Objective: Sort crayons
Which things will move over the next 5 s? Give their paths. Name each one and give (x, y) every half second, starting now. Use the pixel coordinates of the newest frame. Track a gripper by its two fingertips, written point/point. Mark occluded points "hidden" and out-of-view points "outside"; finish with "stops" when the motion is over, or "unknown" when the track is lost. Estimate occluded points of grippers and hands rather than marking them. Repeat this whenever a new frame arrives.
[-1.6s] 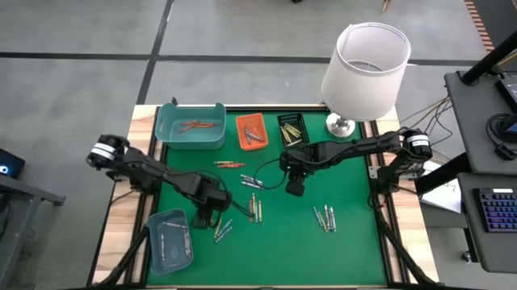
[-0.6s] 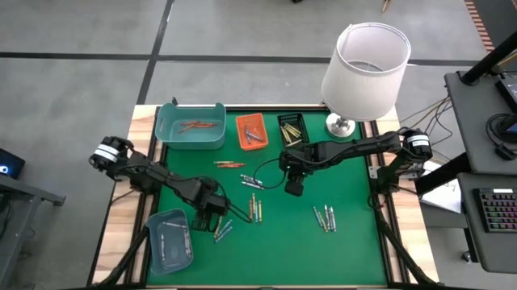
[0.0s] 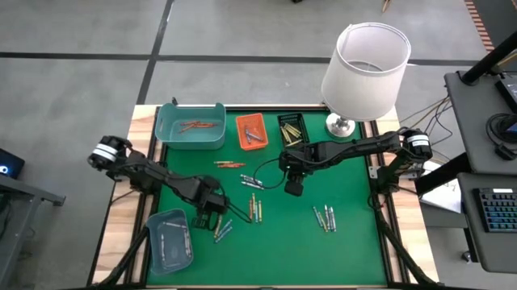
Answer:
orange crayon: (211, 221) hidden hidden hidden hidden (191, 123) stops
robot's left gripper: (212, 206)/(212, 207) (219, 184)/(219, 184) (210, 131)/(210, 131) (192, 127)/(192, 127) (197, 125)/(198, 126) (204, 119)/(205, 123) (214, 103)/(216, 106) stops
robot's right gripper: (288, 176)/(289, 172) (287, 176)/(288, 172) (285, 176)/(286, 172) (277, 174)/(278, 169) (272, 156)/(272, 152) (271, 147)/(272, 143) (268, 157)/(269, 154) (299, 186)/(303, 185) (322, 195)/(326, 193) (307, 198)/(311, 196) (306, 199)/(309, 196)

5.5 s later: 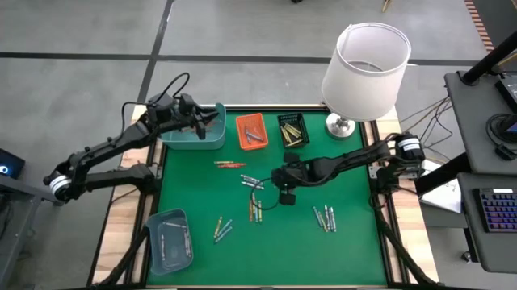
yellow crayon: (224, 162) (224, 162) (224, 162) (224, 162) (224, 162) (224, 162) (224, 162) (224, 162) hidden (225, 151) (225, 151)
robot's left gripper: (217, 110)/(218, 112) (224, 118)/(225, 120) (235, 144)/(235, 147) (231, 158)/(232, 161) (228, 168)/(228, 171) (226, 169)/(227, 172) (226, 170)/(226, 173) (226, 166)/(227, 171) (226, 166)/(228, 172) (224, 174)/(225, 177) (221, 173)/(221, 173)
robot's right gripper: (277, 181)/(277, 176) (259, 173)/(260, 168) (265, 173)/(265, 168) (288, 175)/(288, 171) (283, 174)/(284, 169) (279, 173)/(279, 169) stops

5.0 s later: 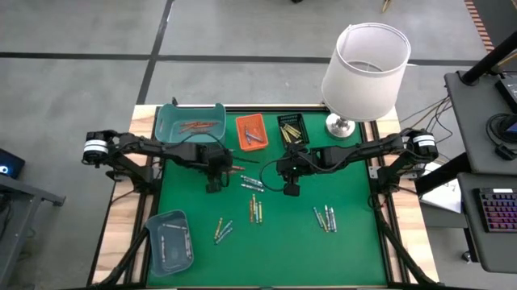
orange crayon: (226, 173) hidden (191, 129) (193, 132) (194, 133) (195, 134) hidden hidden hidden hidden hidden
robot's left gripper: (221, 173)/(221, 173) (205, 137)/(205, 137) (182, 120)/(182, 120) (178, 119)/(180, 121) (198, 116)/(200, 119) (217, 117)/(219, 120) (231, 134)/(231, 137) (239, 149)/(240, 152) (240, 142)/(240, 145) stops
robot's right gripper: (278, 174)/(278, 170) (278, 174)/(278, 170) (278, 174)/(278, 170) (277, 174)/(277, 170) (277, 174)/(278, 170) (292, 178)/(294, 175) (320, 180)/(322, 176) (318, 184)/(321, 181) (313, 210)/(316, 207) stops

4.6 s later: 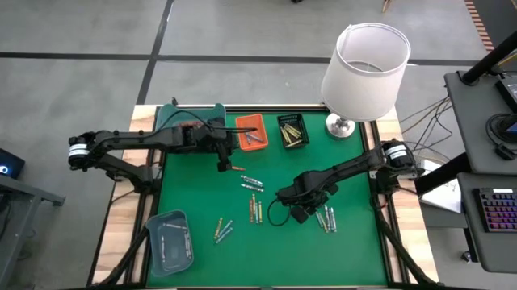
blue crayon: (317, 217) (317, 217) (318, 217) (318, 218) (317, 217) (315, 213) hidden hidden hidden (259, 132) (259, 132)
robot's left gripper: (237, 143)/(238, 147) (237, 143)/(238, 147) (237, 143)/(238, 147) (237, 143)/(238, 147) (238, 143)/(238, 146) (243, 141)/(243, 144) (233, 139)/(234, 143) (226, 137)/(227, 141) (231, 139)/(232, 142) (235, 151)/(236, 154) (233, 161)/(234, 166)
robot's right gripper: (315, 210)/(318, 207) (312, 209)/(315, 206) (310, 209)/(313, 207) (308, 210)/(310, 208) (308, 209)/(309, 209) (301, 199)/(301, 198) (250, 147)/(250, 146) (248, 126)/(248, 125) (247, 128)/(251, 123) (259, 145)/(262, 139) (272, 164)/(274, 157)

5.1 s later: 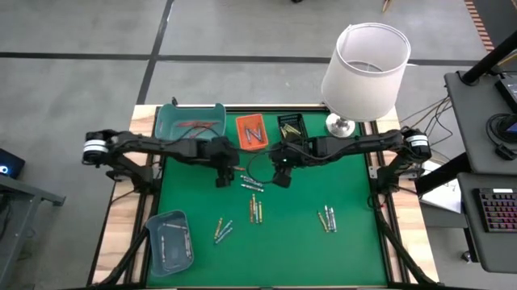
orange crayon: (234, 168) (234, 168) hidden hidden hidden (196, 124) hidden hidden hidden hidden hidden
robot's left gripper: (234, 162)/(234, 168) (234, 165)/(234, 173) (234, 168)/(234, 172) (232, 167)/(232, 167) (217, 141)/(217, 141) (185, 117)/(185, 118) (187, 119)/(188, 121) (206, 118)/(207, 120) (224, 131)/(224, 133) (233, 133)/(233, 135) (235, 130)/(235, 133)
robot's right gripper: (273, 164)/(276, 158) (276, 165)/(278, 159) (276, 165)/(278, 159) (276, 165)/(277, 159) (276, 165)/(277, 159) (274, 165)/(276, 159) (274, 165)/(276, 159) (274, 165)/(276, 159) (285, 169)/(287, 164) (300, 181)/(303, 175) (319, 194)/(323, 190)

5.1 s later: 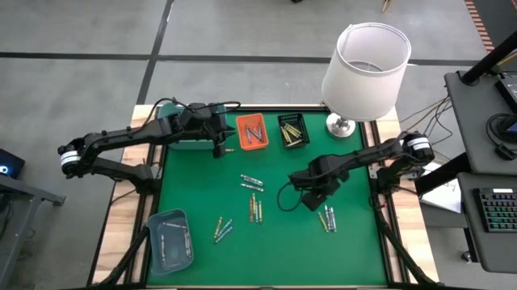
white crayon: (333, 219) (333, 219) (333, 219) (334, 219) (334, 220) (335, 220) (339, 221) (341, 214) (317, 203) (276, 193) (235, 183)
robot's left gripper: (235, 130)/(236, 132) (237, 127)/(237, 130) (237, 127)/(237, 129) (237, 127)/(237, 129) (237, 127)/(237, 129) (237, 127)/(237, 129) (237, 127)/(237, 129) (237, 127)/(237, 129) (239, 127)/(240, 130) (231, 124)/(232, 126) (210, 116)/(211, 118)
robot's right gripper: (324, 198)/(328, 194) (342, 204)/(347, 201) (339, 211)/(345, 209) (339, 215)/(344, 213) (333, 214)/(338, 212) (332, 215)/(338, 212) (337, 213)/(338, 212) (344, 208)/(344, 208) (318, 176)/(318, 176) (274, 151)/(274, 151) (236, 165)/(236, 165)

